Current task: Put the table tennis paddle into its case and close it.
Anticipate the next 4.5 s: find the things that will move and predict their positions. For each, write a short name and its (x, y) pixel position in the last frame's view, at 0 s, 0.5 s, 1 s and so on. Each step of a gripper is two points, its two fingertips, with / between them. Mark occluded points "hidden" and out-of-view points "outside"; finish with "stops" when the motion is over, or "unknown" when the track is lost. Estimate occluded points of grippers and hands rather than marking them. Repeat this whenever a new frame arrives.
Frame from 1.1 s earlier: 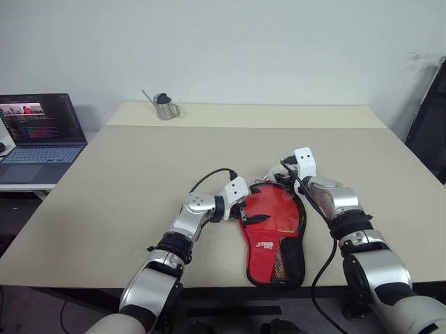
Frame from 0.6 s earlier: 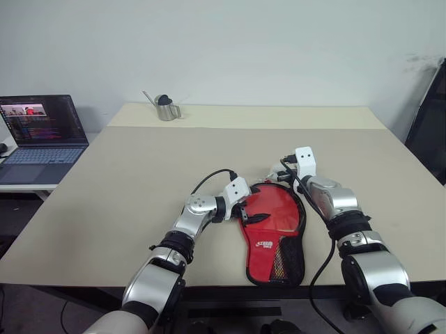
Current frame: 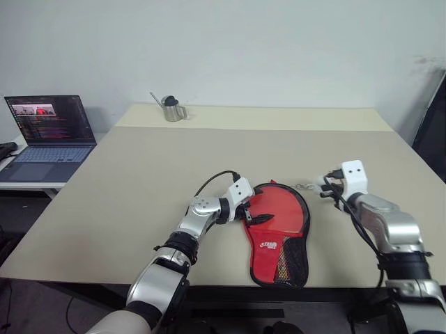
red and black paddle case: (278, 232) (282, 234) (285, 236) (286, 237) (286, 239) (287, 239) (288, 239) (283, 238) stops
white plush zipper charm: (322, 185) (337, 230) (335, 278) (329, 307) (323, 320) (335, 304) (315, 309) (305, 306) (304, 304) (304, 301)
left gripper: (275, 216)/(263, 191) (279, 217)/(267, 194) (283, 220)/(271, 196) (285, 222)/(274, 197) (286, 223)/(275, 198) (286, 224)/(275, 199) (287, 229)/(277, 203) (269, 204)/(259, 181) (247, 203)/(235, 182) (253, 201)/(237, 180)
right gripper: (321, 187)/(325, 182) (336, 233)/(342, 228) (335, 283)/(343, 276) (328, 315)/(339, 308) (321, 330)/(335, 323) (332, 296)/(352, 283) (330, 230)/(352, 218) (323, 196)/(344, 187) (327, 187)/(346, 179) (355, 188)/(377, 182)

